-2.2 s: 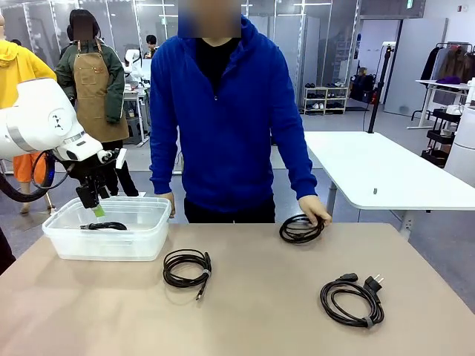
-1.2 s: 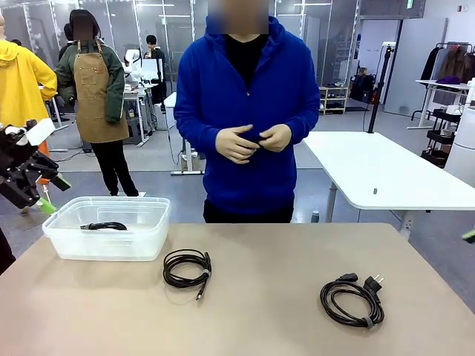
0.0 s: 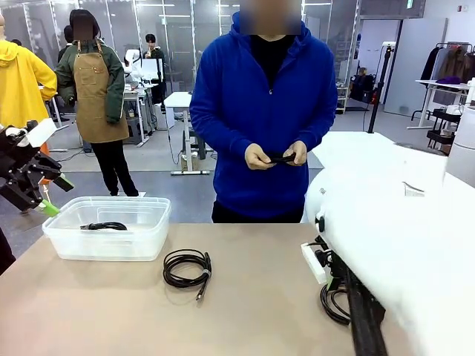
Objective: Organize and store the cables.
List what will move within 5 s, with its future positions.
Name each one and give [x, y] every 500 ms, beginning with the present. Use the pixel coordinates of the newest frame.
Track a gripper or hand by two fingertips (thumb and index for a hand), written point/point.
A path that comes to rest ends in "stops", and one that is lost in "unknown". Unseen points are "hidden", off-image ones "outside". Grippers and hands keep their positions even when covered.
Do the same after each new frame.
black coiled cable: [278, 158] [283, 152] [281, 150] [280, 149] [276, 148] [262, 153] [253, 155] [252, 156] [255, 156] [258, 156] [258, 156]
hand on the left: [269, 160]/[273, 165] [284, 154]/[279, 159] [284, 150]/[279, 156] [284, 146]/[279, 152] [281, 143]/[276, 150] [266, 144]/[264, 151] [261, 143]/[259, 150] [261, 145]/[260, 151] [257, 152]/[259, 157] [254, 159]/[256, 165] [255, 158]/[257, 163]
hand on the right: [284, 155]/[289, 162] [294, 148]/[289, 156] [297, 152]/[292, 162] [301, 155]/[294, 167] [300, 156]/[293, 169] [280, 150]/[275, 158] [266, 146]/[263, 151] [261, 144]/[259, 150] [259, 147]/[260, 153] [262, 148]/[260, 159] [263, 151]/[259, 159]
robot's right gripper: [334, 293]/[353, 329] [350, 296]/[375, 333] [381, 310]/[419, 350] [375, 306]/[411, 345] [378, 302]/[412, 338] [365, 296]/[393, 328] [360, 290]/[381, 321] [358, 297]/[376, 328] [361, 315]/[371, 331] [366, 318]/[371, 327] [367, 319]/[369, 323]

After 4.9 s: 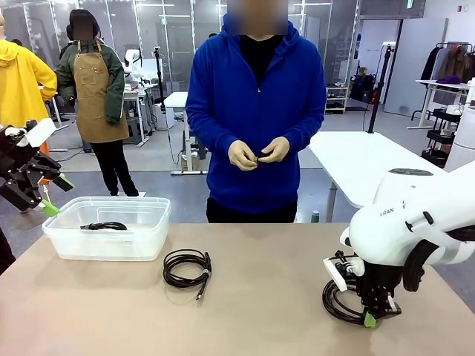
black power cord with plug: [355, 299] [357, 284] [316, 287] [275, 290] [257, 296] [252, 306] [251, 309] stops
robot's left gripper: [54, 214]/[69, 189] [54, 214]/[69, 189] [54, 214]/[69, 189] [54, 214]/[69, 189] [54, 214]/[69, 189] [54, 214]/[69, 189] [54, 214]/[69, 189] [84, 222]/[103, 197] [115, 238]/[140, 215] [143, 265]/[170, 243] [156, 272]/[183, 253]
robot's right gripper: [366, 320]/[370, 325] [370, 297]/[373, 301] [343, 284]/[345, 289] [274, 291]/[275, 295] [244, 319]/[244, 323] [243, 305]/[242, 325] [250, 287]/[247, 315] [296, 262]/[292, 287] [385, 242]/[390, 260] [423, 269]/[440, 290] [442, 274]/[466, 307]

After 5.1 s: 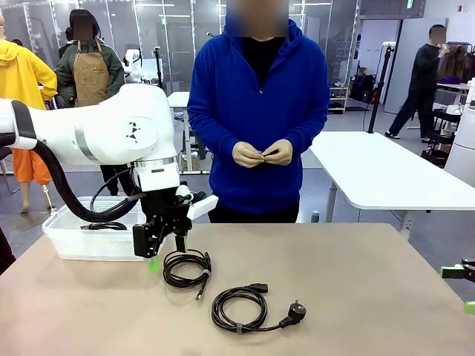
black power cord with plug: [251, 309] [251, 309] [251, 309] [251, 309] [251, 309] [251, 309] [251, 309] [251, 308] [248, 291] [240, 264] [235, 247]
black coiled cable: [261, 155] [263, 156] [263, 156] [263, 157] [259, 161] [255, 164] [249, 172] [283, 190] [322, 220] [343, 254] [352, 270]
hand on the left: [260, 154]/[263, 159] [262, 154]/[265, 159] [262, 154]/[265, 159] [266, 158]/[266, 163] [258, 160]/[257, 165] [250, 162]/[247, 167] [232, 171]/[227, 179] [187, 191]/[182, 198] outside outside outside
hand on the right: [263, 154]/[264, 158] [265, 154]/[266, 159] [266, 156]/[267, 162] [269, 156]/[267, 159] [266, 159]/[267, 165] [263, 163]/[266, 171] [260, 169]/[267, 177] [289, 181]/[297, 185] [327, 209]/[338, 211] [353, 245]/[365, 246] [360, 256]/[379, 261]
robot's left gripper: [156, 272]/[183, 253] [158, 272]/[185, 253] [203, 300]/[225, 275] [206, 305]/[227, 280] [224, 312]/[237, 285] [236, 325]/[242, 297] [238, 335]/[245, 306] [240, 337]/[245, 316] [243, 326]/[244, 320] [236, 288]/[237, 285] [225, 251]/[226, 247]

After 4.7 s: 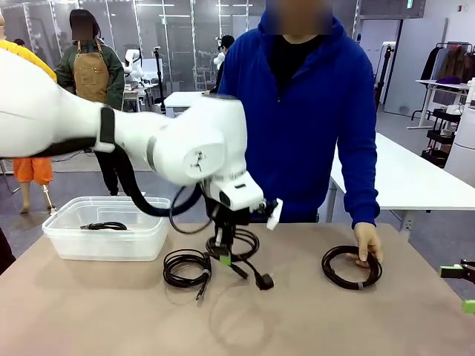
black power cord with plug: [237, 254] [234, 244] [229, 240] [182, 183] [132, 169] [120, 169] [112, 171] [97, 173] [94, 194] [98, 203] [106, 222]
hand on the left: outside outside outside [204, 220]/[200, 226] [208, 219]/[204, 226] [225, 214]/[222, 221] [232, 212]/[229, 218] [228, 213]/[225, 219] [194, 212]/[191, 218] [177, 213]/[174, 219] [187, 212]/[184, 219]
hand on the right: [363, 259]/[376, 260] [350, 247]/[368, 253] [307, 207]/[312, 208] [292, 198]/[295, 200] [297, 208]/[300, 211] [307, 217]/[311, 221] [309, 220]/[314, 223] [305, 220]/[309, 224] [271, 220]/[276, 225] [255, 219]/[259, 224] [262, 219]/[266, 223]
robot's left gripper: [227, 261]/[229, 258] [224, 251]/[226, 248] [219, 245]/[220, 242] [168, 187]/[170, 184] [108, 170]/[110, 167] [106, 170]/[108, 167] [100, 152]/[102, 148] [75, 158]/[77, 155] [80, 201]/[82, 198] [86, 206]/[87, 203] [77, 213]/[92, 194]

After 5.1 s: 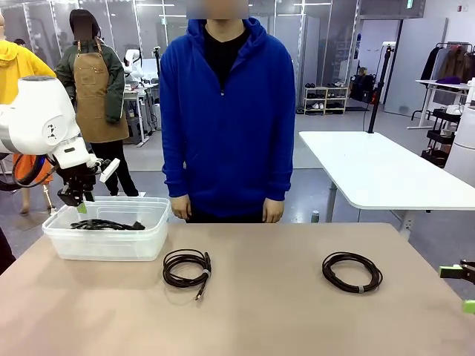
hand on the left: [189, 212]/[186, 219] [195, 212]/[192, 219] [201, 212]/[198, 219] [201, 212]/[198, 219] [202, 212]/[199, 219] [202, 213]/[198, 219] stops
hand on the right: [264, 219]/[269, 223] [270, 219]/[274, 223] [275, 219]/[278, 223] stops
robot's left gripper: [79, 212]/[91, 197] [76, 213]/[92, 194] [77, 214]/[93, 194] [76, 214]/[93, 194] [76, 214]/[93, 194] [76, 214]/[93, 194] [77, 214]/[93, 194] [63, 203]/[85, 184] [40, 210]/[66, 190] [20, 226]/[46, 203] [24, 259]/[42, 236]

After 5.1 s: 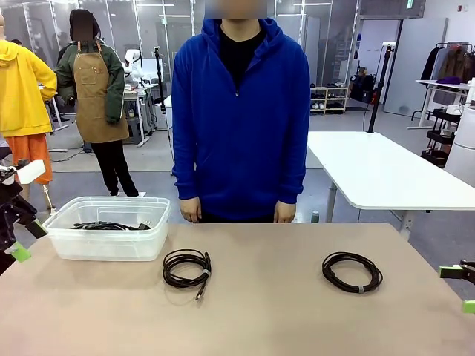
robot's left gripper: [23, 260]/[41, 237] [22, 259]/[40, 236] [42, 258]/[54, 237] [90, 258]/[98, 237] [112, 249]/[117, 228] [173, 265]/[169, 244] [185, 265]/[179, 242] [189, 268]/[180, 246] [207, 264]/[189, 244] [213, 262]/[189, 245] [216, 269]/[189, 257]

